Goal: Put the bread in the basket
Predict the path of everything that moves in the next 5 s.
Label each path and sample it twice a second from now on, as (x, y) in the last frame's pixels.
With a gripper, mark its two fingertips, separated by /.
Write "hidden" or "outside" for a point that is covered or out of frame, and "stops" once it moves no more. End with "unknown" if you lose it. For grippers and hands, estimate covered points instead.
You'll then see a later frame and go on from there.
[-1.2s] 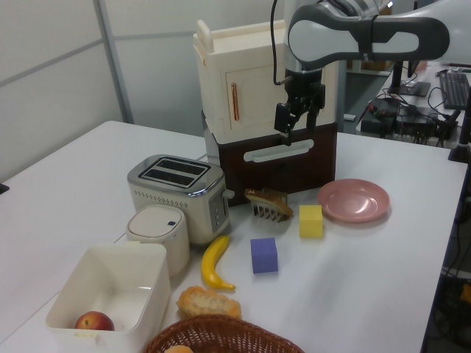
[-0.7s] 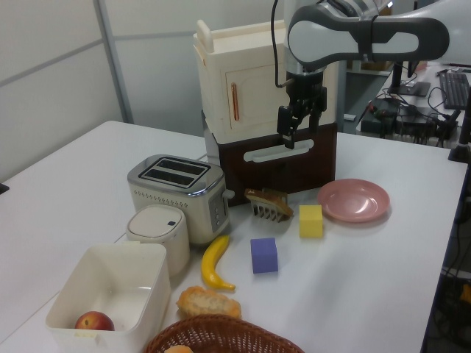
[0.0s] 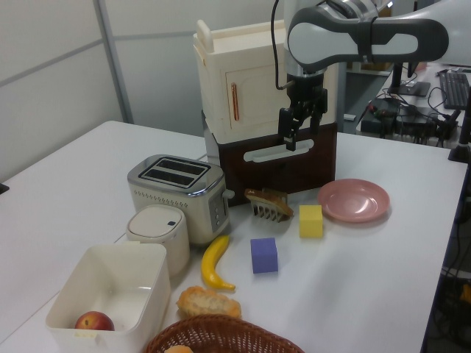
golden bread pastry: (209, 304) (209, 304) (209, 304) (209, 304) (209, 304) (209, 304) (209, 304) (208, 305) (214, 287) (231, 249) (243, 264)
gripper: (314, 134)/(292, 149) (304, 183)/(285, 201) (278, 224)/(250, 240) (250, 250)/(220, 267) (235, 276)/(205, 294) (223, 283)/(192, 301) (221, 294)/(191, 313) (218, 304)/(198, 318) (211, 300)/(201, 306) (238, 239)/(230, 243) (246, 266)/(239, 272)

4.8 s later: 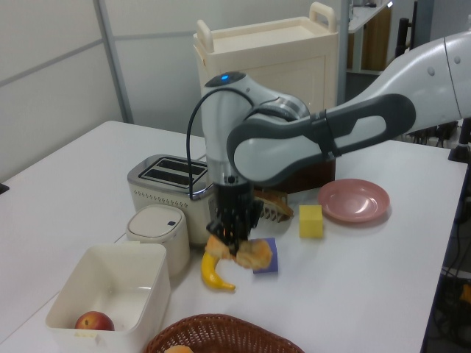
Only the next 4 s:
golden bread pastry: (238, 251) (253, 291) (265, 320) hidden hidden hidden hidden hidden hidden
gripper: (243, 249)/(236, 254) (255, 288)/(250, 296) (270, 319)/(267, 329) (271, 327)/(268, 349) (270, 312)/outside (258, 264)/(238, 301) (288, 156)/(263, 177) (305, 131)/(278, 144) (297, 137)/(270, 150)

